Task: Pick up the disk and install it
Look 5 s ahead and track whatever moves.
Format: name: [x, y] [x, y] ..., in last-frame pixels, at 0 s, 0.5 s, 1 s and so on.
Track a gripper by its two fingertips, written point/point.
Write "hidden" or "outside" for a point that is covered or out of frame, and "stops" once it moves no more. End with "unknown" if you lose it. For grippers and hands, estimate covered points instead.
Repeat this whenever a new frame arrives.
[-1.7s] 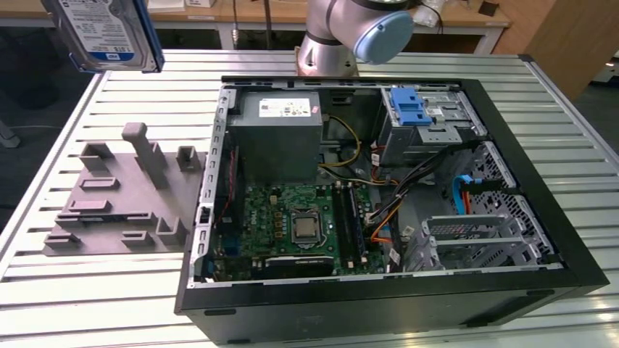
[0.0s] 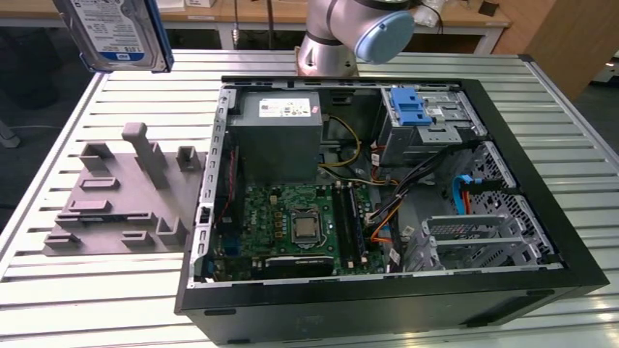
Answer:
hard disk in blue caddy: [114, 18] [118, 18] [123, 18] [127, 18] [131, 18] [133, 20] [133, 22] [135, 26] [139, 26] stops
gripper: outside outside outside outside outside outside outside outside/[94, 0] outside/[100, 1] stops

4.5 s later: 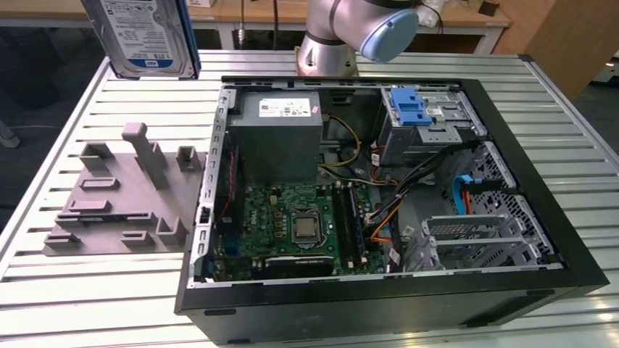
hard disk in blue caddy: [143, 26] [144, 26] [145, 26] [146, 26] [148, 26] [151, 26] [154, 26] [155, 26] stops
gripper: outside/[104, 1] outside/[105, 1] outside/[106, 1] outside/[107, 1] outside/[110, 1] outside/[114, 1] outside/[116, 1] outside/[117, 1] outside/[118, 1] outside/[121, 1] outside/[123, 1]

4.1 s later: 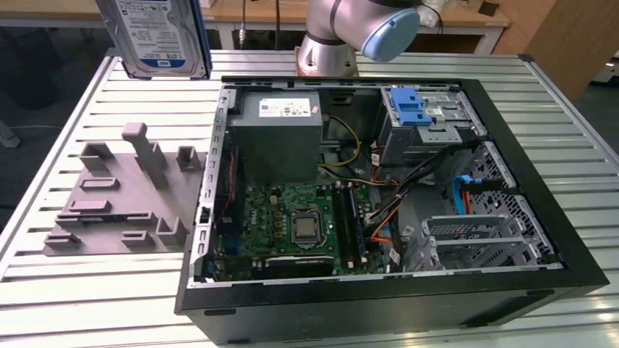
hard disk in blue caddy: [157, 26] [159, 26] [160, 26] [162, 26] [164, 26] [166, 26] [169, 26] [171, 26] [174, 26] stops
gripper: outside/[119, 1] outside/[121, 1] outside/[124, 1] outside/[126, 1] outside/[128, 1] outside/[130, 1] outside/[132, 1] outside/[136, 1] outside/[139, 1] stops

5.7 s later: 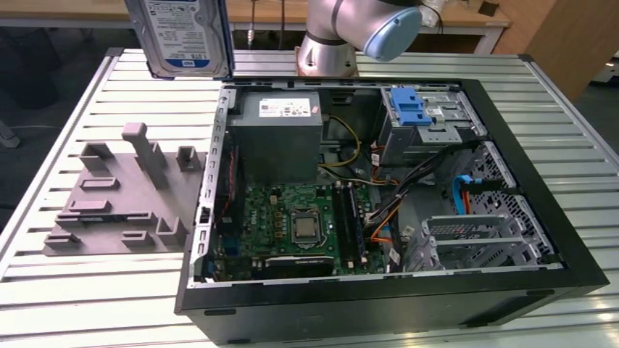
hard disk in blue caddy: [182, 26] [185, 26] [188, 27] [190, 29] [192, 33] [194, 37] [200, 39] [207, 40] [214, 40] [220, 40] [226, 40]
gripper: outside/[148, 1] outside/[152, 1] outside/[156, 1] outside/[158, 3] outside/[159, 7] [166, 0]/[160, 12] [171, 2]/[166, 14] [181, 3]/[176, 14] [188, 3]/[184, 15] [195, 3]/[190, 15] [200, 3]/[197, 15]

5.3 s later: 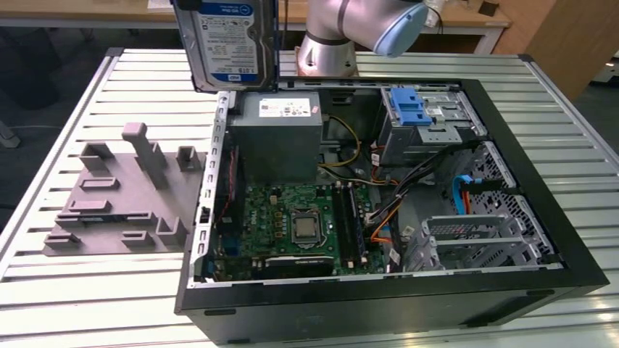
hard disk in blue caddy: [230, 40] [238, 40] [247, 40] [256, 40] [265, 40] [273, 40] [279, 40] [286, 40] [293, 40] [300, 40] [308, 40]
gripper: [205, 3]/[201, 15] [213, 3]/[209, 15] [222, 3]/[219, 15] [232, 3]/[230, 15] [242, 3]/[240, 15] [250, 3]/[249, 15] [255, 3]/[254, 15] [262, 3]/[261, 15] [268, 3]/[268, 15] [276, 3]/[276, 15] [283, 3]/[283, 15]

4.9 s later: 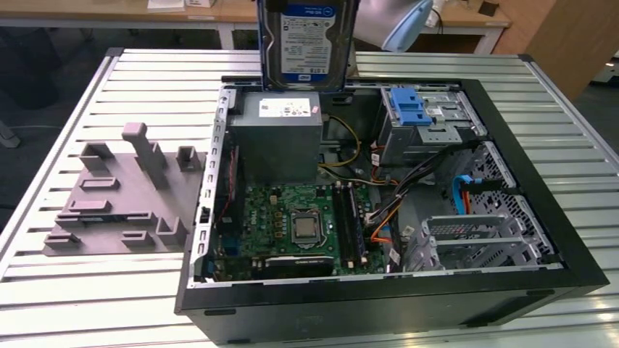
hard disk in blue caddy: [307, 40] [312, 40] [317, 40] [322, 40] [326, 40] [330, 40] [335, 40] [338, 42] [341, 45] [342, 50] [344, 54]
gripper: [282, 3]/[282, 15] [288, 3]/[288, 15] [293, 4]/[294, 15] [298, 4]/[299, 15] [303, 4]/[304, 15] [307, 4]/[308, 15] [311, 4]/[313, 15] [316, 5]/[317, 16] [317, 8]/[319, 20] [319, 13]/[320, 25] [320, 17]/[321, 30]

